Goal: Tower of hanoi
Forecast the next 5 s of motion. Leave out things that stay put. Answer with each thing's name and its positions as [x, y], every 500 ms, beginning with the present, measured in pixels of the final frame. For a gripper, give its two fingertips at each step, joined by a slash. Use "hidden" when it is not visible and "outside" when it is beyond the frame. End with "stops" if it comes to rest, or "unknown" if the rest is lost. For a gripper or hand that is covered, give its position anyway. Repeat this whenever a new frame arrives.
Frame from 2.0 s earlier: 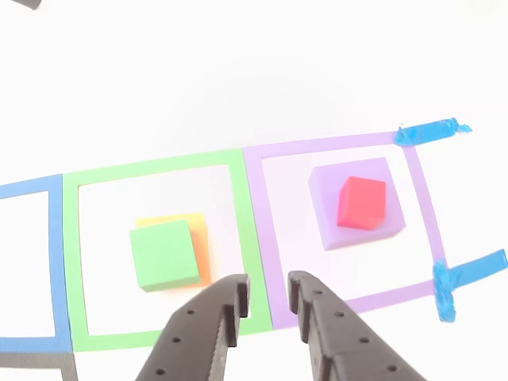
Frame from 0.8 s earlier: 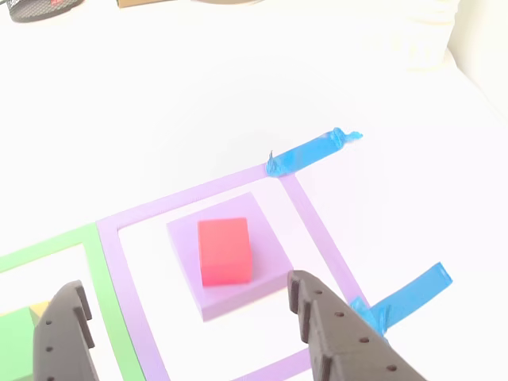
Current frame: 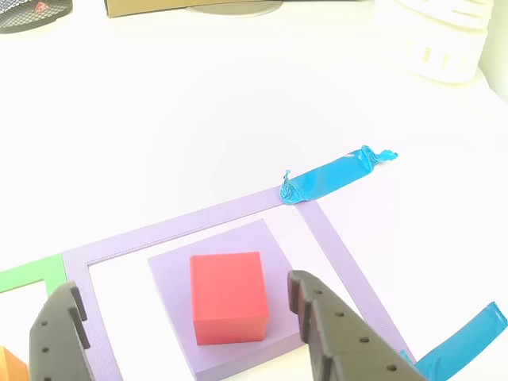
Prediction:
small red cube: [229, 298] [235, 296] [245, 301] [250, 302] [251, 302] [251, 302] [251, 302] [251, 302] [251, 302] [248, 307] [231, 334]
large purple square block: [227, 302] [230, 297] [240, 303] [272, 304] [297, 276] [319, 191] [357, 184] [423, 263] [459, 291] [470, 299] [445, 312]
gray robot gripper: [73, 283]/[294, 273] [90, 280]/[294, 273] [181, 274]/[293, 273] [204, 273]/[294, 273] stops

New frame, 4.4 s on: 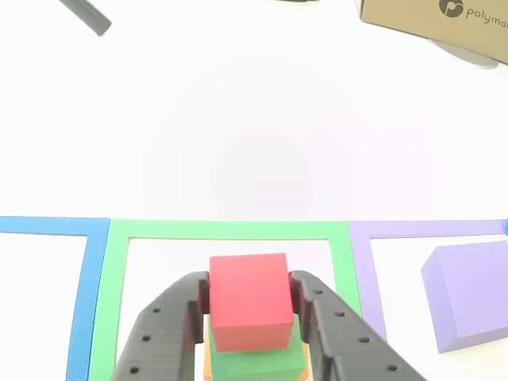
small red cube: [251, 302] [234, 328] [218, 355] [179, 338] [107, 254] [24, 280] hidden hidden hidden hidden hidden
large purple square block: [475, 296] [450, 309] [425, 322] [365, 290] [251, 190] [167, 183] [123, 299] [117, 336] [137, 319] [156, 303] [160, 269]
gray robot gripper: [205, 273]/[294, 273] [207, 274]/[294, 273] [208, 274]/[294, 273] [213, 275]/[294, 273] [222, 275]/[294, 273] [133, 275]/[294, 273] [39, 298]/[294, 273] [3, 305]/[294, 273] [7, 303]/[294, 273] [10, 300]/[294, 273] [14, 299]/[294, 273]

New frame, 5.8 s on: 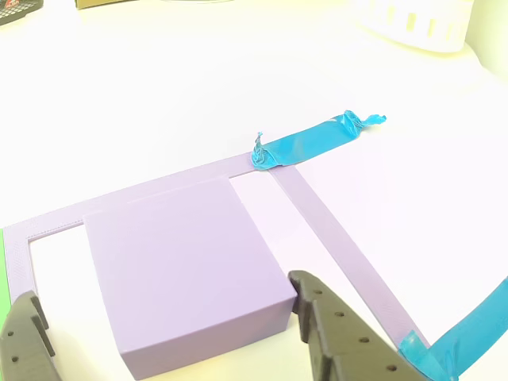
small red cube: hidden hidden hidden hidden hidden hidden [321, 276] [429, 359] hidden hidden hidden
large purple square block: [190, 276] [202, 270] stops
gray robot gripper: [32, 293]/[294, 273] [106, 278]/[294, 273] stops

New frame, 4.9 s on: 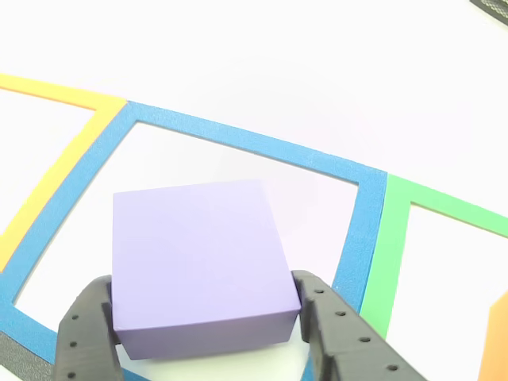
small red cube: hidden hidden hidden hidden [289, 218] [196, 207] [171, 249] [191, 331] [190, 331] [202, 306] [235, 302]
large purple square block: [203, 269] [202, 270] [179, 248] [157, 227] [119, 217] [59, 239] [11, 285] [2, 347] [0, 351] [0, 336] [0, 329]
gray robot gripper: [107, 278]/[295, 273] [107, 278]/[294, 273] [160, 277]/[294, 273] [213, 277]/[294, 273] [245, 276]/[294, 273] [207, 276]/[294, 273] [123, 277]/[294, 273] [75, 284]/[294, 273] [66, 285]/[294, 273] [74, 283]/[294, 273] [111, 279]/[294, 273]

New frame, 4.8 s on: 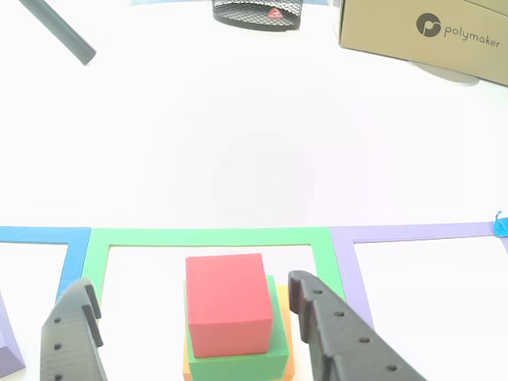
small red cube: [229, 305] [243, 298] [252, 294] [252, 293] [252, 293] [252, 293] [252, 293] [252, 293] [252, 293] [252, 293] [246, 305]
large purple square block: [0, 333] [0, 323] [0, 317] [10, 325] [67, 279] [142, 211] [182, 187] [213, 260] [232, 322] [236, 318] [233, 340]
gray robot gripper: [87, 281]/[294, 273] [147, 277]/[294, 273] [191, 274]/[295, 273] [203, 274]/[295, 273] [203, 274]/[295, 273] [203, 274]/[295, 273] [203, 274]/[295, 273] [203, 274]/[295, 273] [203, 274]/[295, 273] [203, 274]/[295, 273] [188, 274]/[295, 273]

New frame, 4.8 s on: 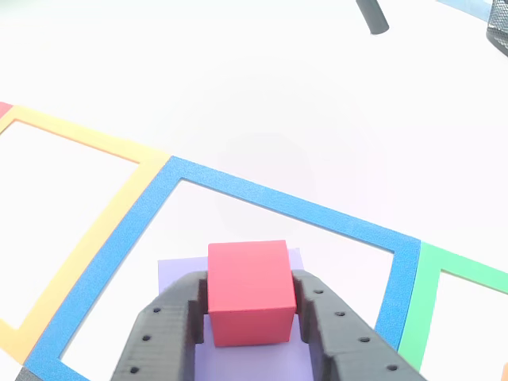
small red cube: [252, 293] [237, 322] [206, 326] [111, 226] [77, 196] [40, 228] [0, 291] hidden hidden hidden hidden
large purple square block: [237, 330] [227, 354] [201, 352] [118, 246] [83, 210] [48, 241] [0, 330] [0, 365] hidden hidden hidden
gray robot gripper: [203, 274]/[295, 273] [166, 275]/[294, 273] [154, 276]/[294, 273] [245, 276]/[294, 273] [245, 276]/[294, 273] [217, 275]/[294, 273] [107, 279]/[294, 273] [73, 284]/[294, 273] [62, 285]/[294, 273] [60, 286]/[294, 273] [65, 284]/[294, 273]

